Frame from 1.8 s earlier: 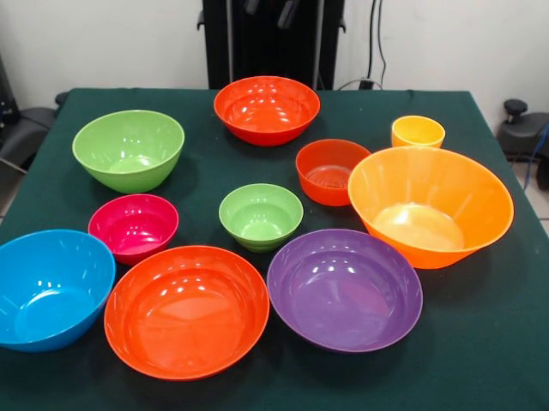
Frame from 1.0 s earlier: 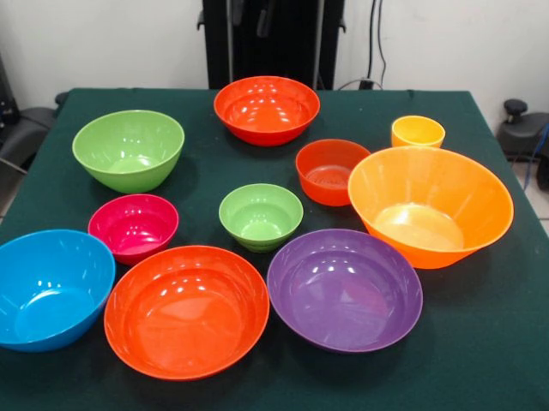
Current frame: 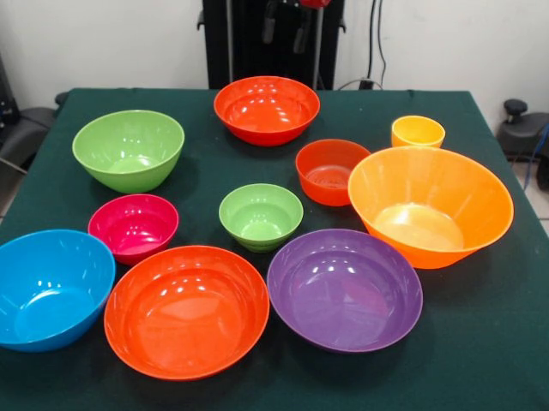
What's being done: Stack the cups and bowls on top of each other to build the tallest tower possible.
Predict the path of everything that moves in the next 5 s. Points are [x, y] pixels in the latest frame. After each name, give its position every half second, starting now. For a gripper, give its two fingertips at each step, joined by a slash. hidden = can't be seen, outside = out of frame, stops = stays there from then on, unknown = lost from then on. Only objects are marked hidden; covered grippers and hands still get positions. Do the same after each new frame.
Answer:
gripper: [296, 52]/[273, 45] [290, 64]/[268, 56] [284, 66]/[262, 57] [276, 65]/[255, 57] [264, 64]/[243, 55] [253, 68]/[233, 59] [253, 77]/[232, 68] [253, 78]/[233, 68] [253, 86]/[233, 76] [246, 102]/[226, 92] [244, 113]/[223, 103]

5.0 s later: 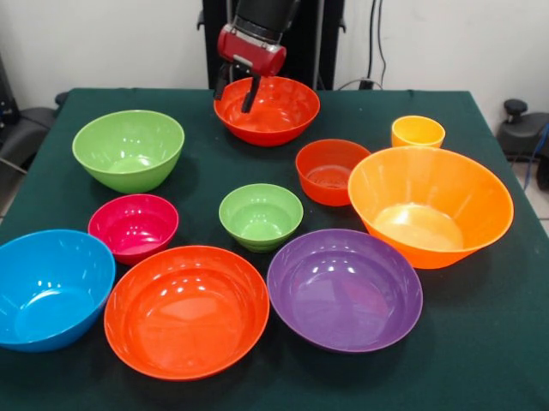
gripper: [244, 112]/[223, 102] [241, 116]/[221, 107] [238, 108]/[217, 100] [240, 97]/[218, 91] [248, 96]/[226, 89] [258, 101]/[236, 94] [252, 102]/[230, 95] [241, 94]/[219, 87] [203, 67]/[181, 58] [202, 62]/[180, 53] [217, 63]/[194, 55]

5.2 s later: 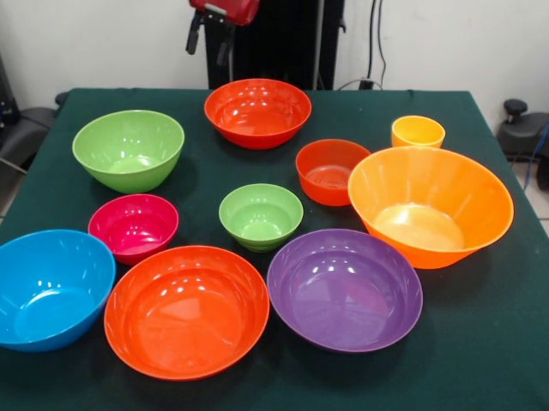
gripper: [220, 65]/[198, 57] [229, 80]/[207, 71] [233, 90]/[211, 81] [234, 93]/[213, 84] [235, 96]/[214, 88] [234, 107]/[214, 98] [230, 116]/[211, 108] stops

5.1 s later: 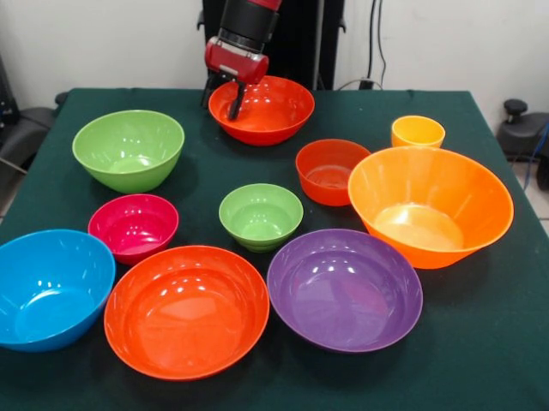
red shallow bowl: [262, 110] [262, 110] [262, 110] [261, 111] [259, 113] [257, 106] [255, 88] [253, 63] [257, 64] [254, 56] [232, 38]
gripper: [232, 119]/[212, 111] [232, 119]/[212, 111] [232, 120]/[212, 111] [226, 117]/[218, 113] [224, 117]/[216, 113] [223, 103]/[219, 101] [219, 64]/[219, 64] [218, 46]/[218, 46] [222, 46]/[222, 46] [209, 31]/[209, 31] [186, 10]/[186, 10]

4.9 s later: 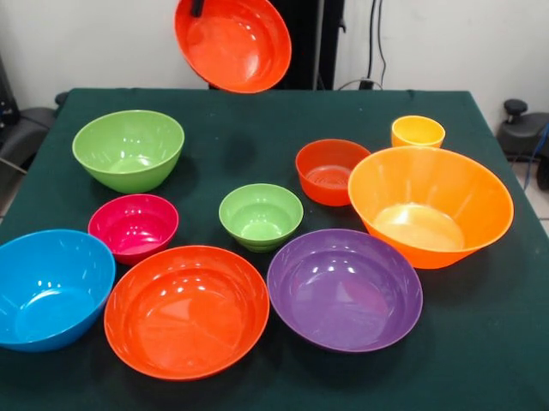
red shallow bowl: [232, 39] [230, 33] [262, 36] [285, 43] [281, 53] [265, 54] [255, 57] [247, 66] [246, 82] [260, 99] [271, 109]
gripper: [192, 16]/[192, 16] [188, 8]/[188, 8] [215, 14]/[215, 14] [240, 26]/[240, 26] [235, 36]/[235, 36] [217, 33]/[217, 33] [206, 32]/[206, 32] [198, 42]/[198, 42] [196, 58]/[196, 58] [208, 76]/[208, 76] [218, 87]/[218, 87]

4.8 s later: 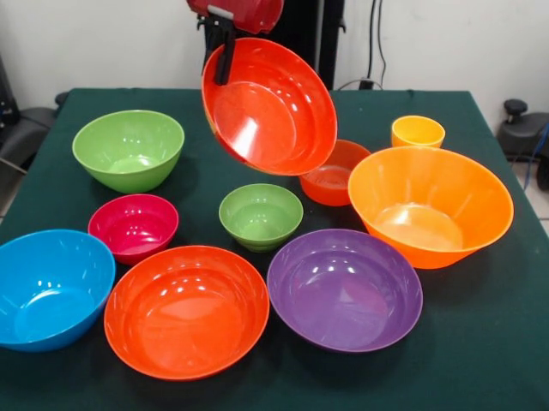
red shallow bowl: [269, 107] [274, 113] [275, 113] [266, 119] [263, 136] [260, 146] [270, 152] [287, 161] [277, 168] [266, 161] [260, 154]
gripper: [216, 84]/[216, 84] [221, 90]/[221, 90] [222, 89]/[222, 89] [211, 87]/[211, 87] [207, 108]/[207, 108] [206, 117]/[206, 117] [212, 118]/[212, 118] [232, 127]/[232, 127] [223, 133]/[223, 133] [210, 125]/[210, 125] [207, 116]/[207, 116]

